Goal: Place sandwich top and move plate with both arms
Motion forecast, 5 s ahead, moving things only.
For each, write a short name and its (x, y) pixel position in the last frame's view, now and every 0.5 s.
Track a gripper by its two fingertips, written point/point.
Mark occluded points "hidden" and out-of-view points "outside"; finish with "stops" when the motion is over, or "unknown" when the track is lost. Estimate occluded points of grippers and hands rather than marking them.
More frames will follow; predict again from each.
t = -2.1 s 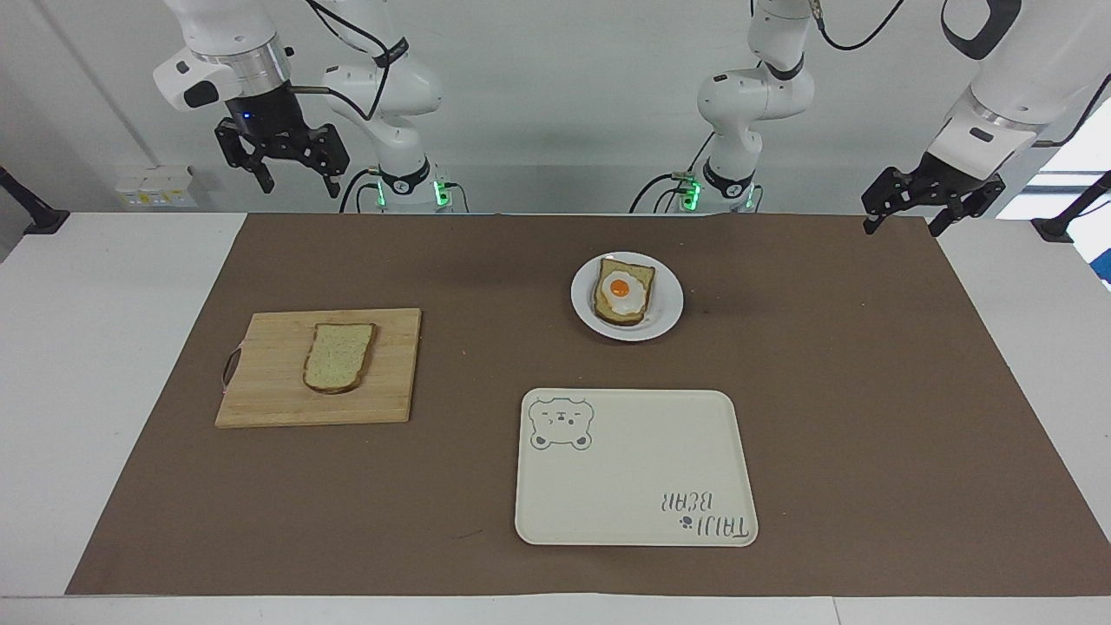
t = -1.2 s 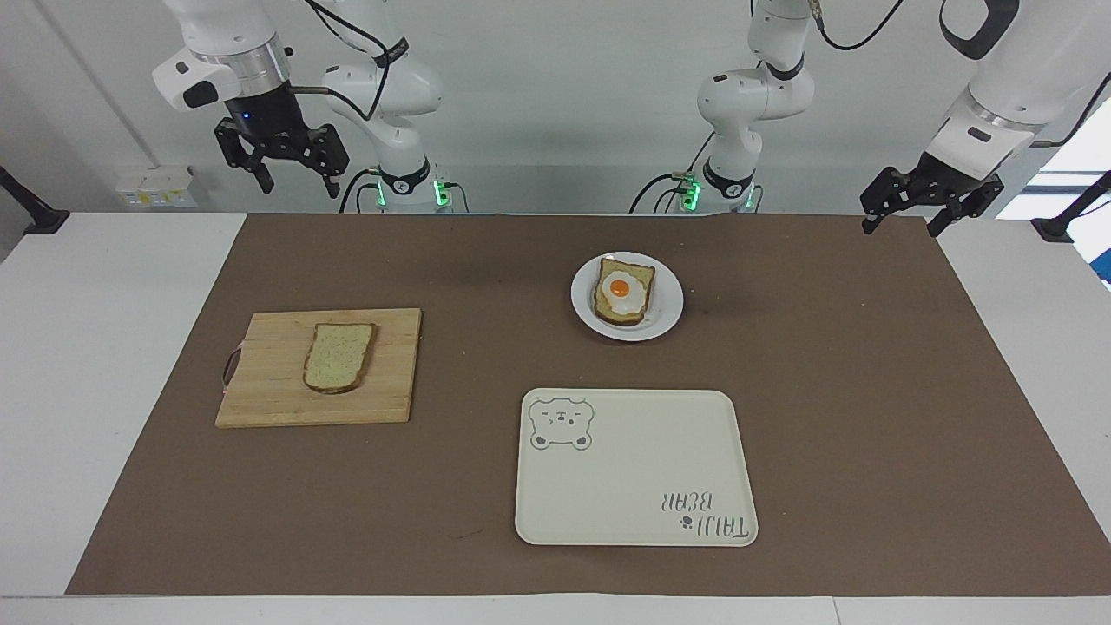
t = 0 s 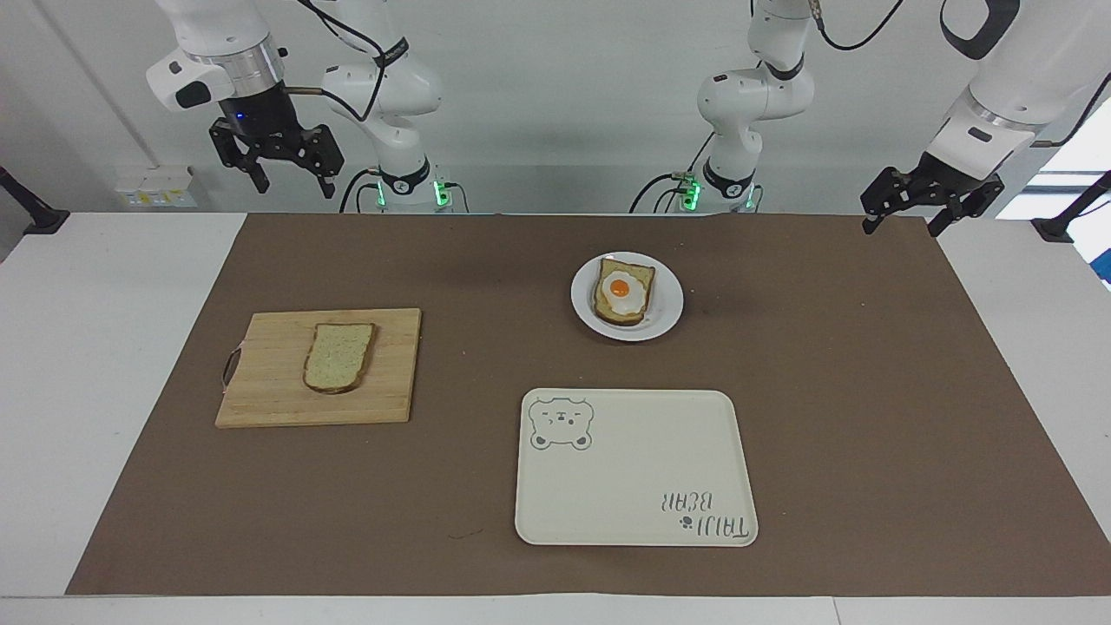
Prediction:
robot's right gripper: (266, 189)/(327, 194) (266, 189)/(327, 194) (267, 189)/(328, 194) (267, 189)/(328, 195) (262, 193)/(323, 197) (269, 251)/(328, 250) (265, 311)/(322, 306) (270, 344)/(321, 337) (282, 356)/(328, 349) (291, 360)/(335, 353) (299, 361)/(333, 355)

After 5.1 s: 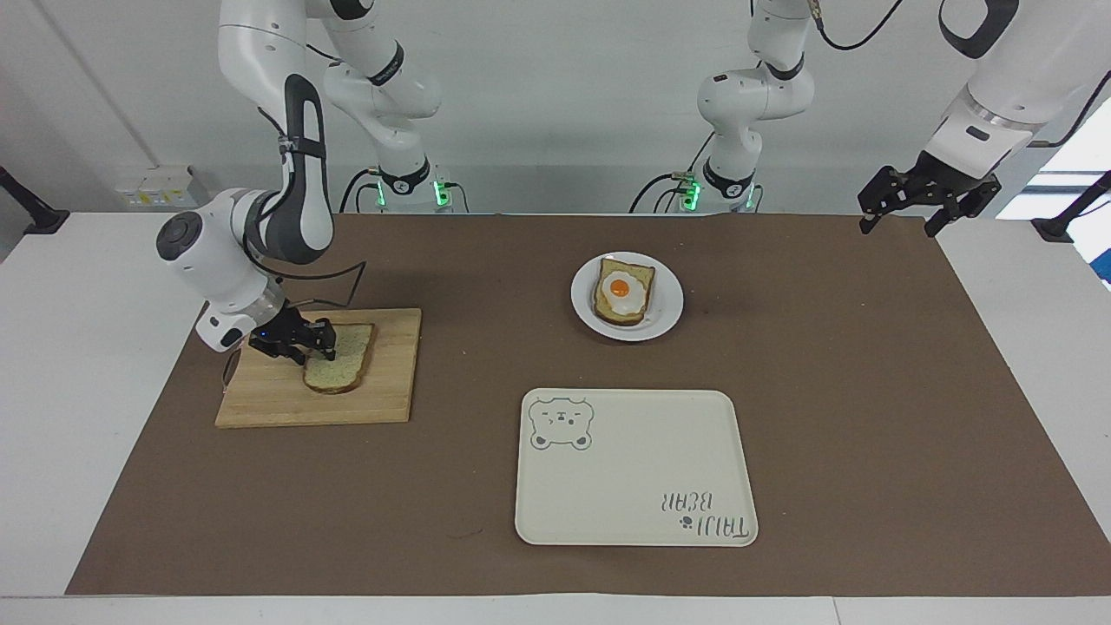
plain bread slice: (340, 356) (340, 356) (340, 355) (344, 347) (357, 329) (387, 320) (449, 309) (512, 291) (576, 275) (616, 270) (636, 280)
robot's right gripper: (303, 361)/(331, 356) (310, 360)/(319, 359) (312, 360)/(315, 359) (306, 351)/(308, 351) (326, 326)/(329, 326) (357, 320)/(359, 319) (420, 310)/(422, 309) (485, 291)/(488, 290) (549, 274)/(551, 273) (595, 264)/(598, 263) (612, 284)/(614, 283)

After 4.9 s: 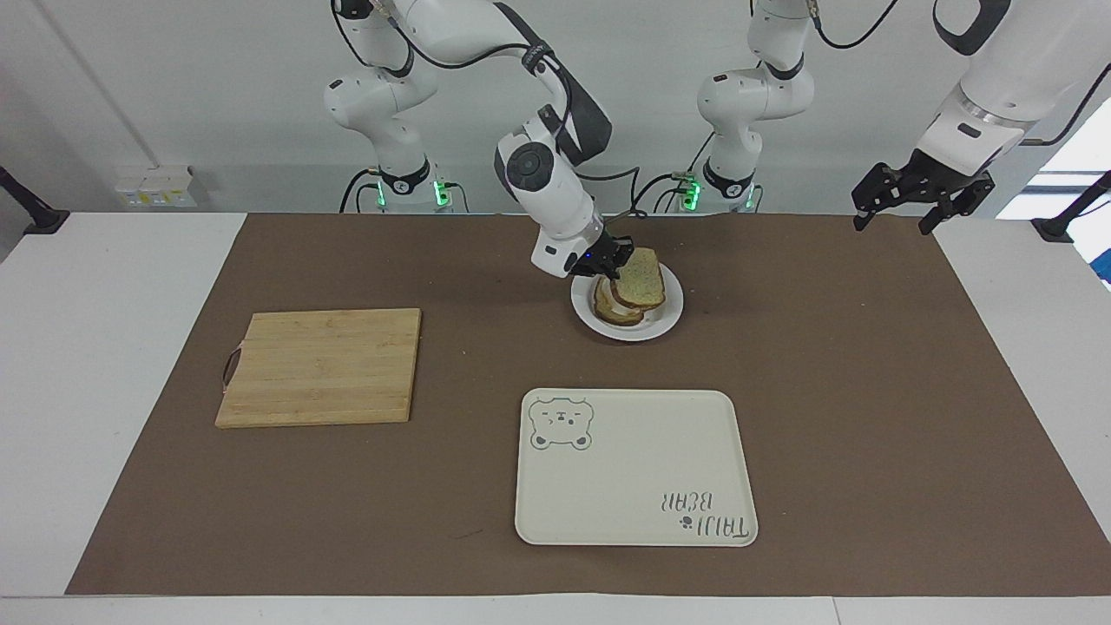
robot's left gripper: (862, 225)/(922, 228) (861, 225)/(921, 228) (848, 224)/(906, 231) (837, 234)/(885, 249) (801, 255)/(840, 276) (767, 271)/(796, 294) (737, 278)/(759, 301) (694, 284)/(717, 305) (672, 283)/(690, 303) (667, 291)/(670, 295) (668, 291)/(669, 292)
robot's right gripper: (612, 279)/(615, 278) (608, 284)/(610, 283) (601, 295)/(603, 295) (595, 296)/(610, 293) (561, 308)/(604, 298) (469, 309)/(518, 304) (410, 305)/(462, 306) (341, 296)/(395, 302) (294, 249)/(353, 257) (224, 201)/(282, 214) (220, 196)/(279, 206)

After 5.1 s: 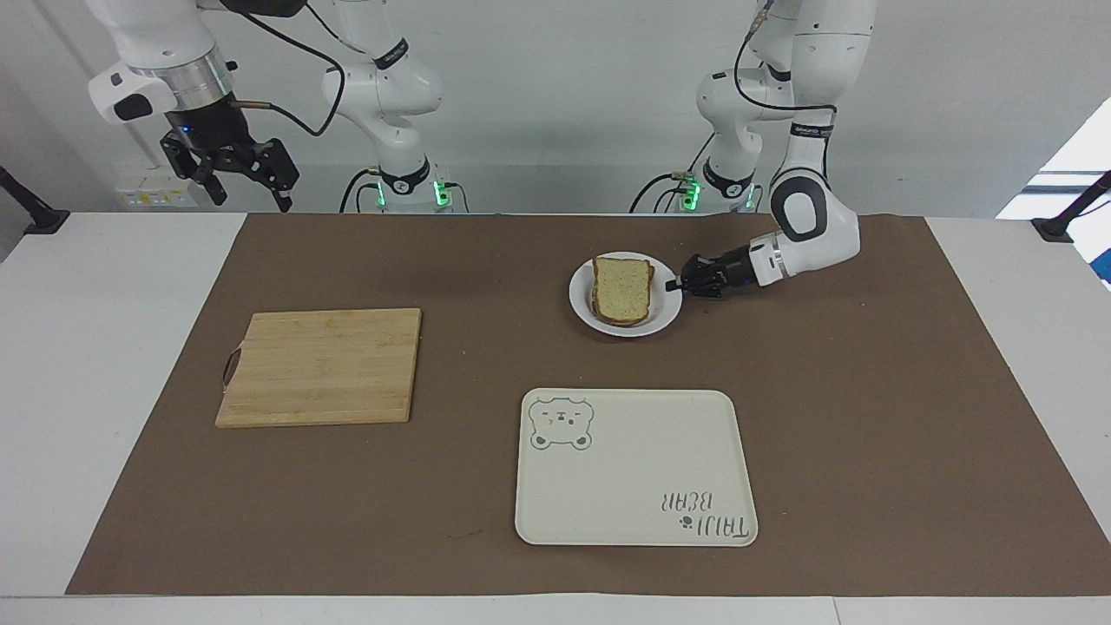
plain bread slice: (623, 290) (623, 290) (639, 306) (650, 346) (650, 392) (645, 424) (639, 441) stops
white round plate: (625, 293) (625, 295) (641, 311) (652, 350) (652, 396) (647, 427) (642, 443) stops
bread slice with fried egg: (621, 292) (621, 292) (636, 307) (647, 346) (647, 392) (642, 422) (637, 438) stops
robot's left gripper: (667, 291)/(668, 292) (668, 291)/(669, 292) (689, 304)/(689, 305) (703, 340)/(704, 341) (703, 386)/(704, 387) (703, 416)/(704, 417) (693, 429)/(694, 429) (694, 432)/(696, 433) (705, 429)/(719, 440) (738, 407)/(765, 421) (780, 381)/(824, 390)
robot's right gripper: (223, 201)/(284, 207) (234, 207)/(294, 214) (278, 203)/(337, 211) (256, 204)/(315, 213) stops

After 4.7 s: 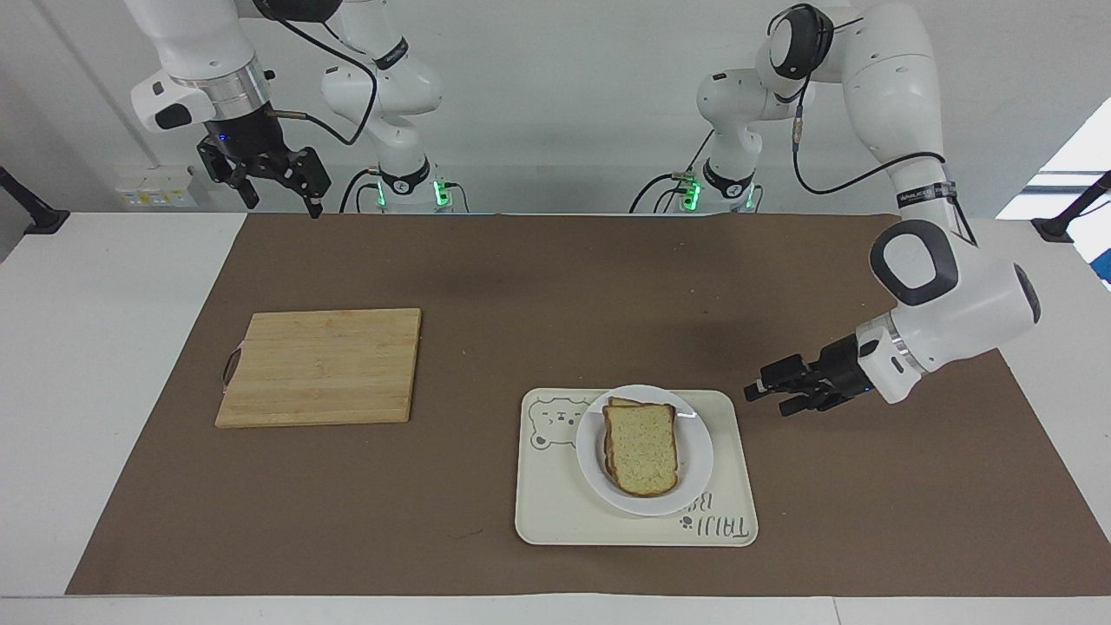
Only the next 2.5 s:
robot's left gripper: (750, 396)/(782, 410) (799, 373)/(848, 380) (847, 336)/(906, 337) (856, 273)/(918, 272) (850, 239)/(911, 238) (846, 238)/(907, 237)

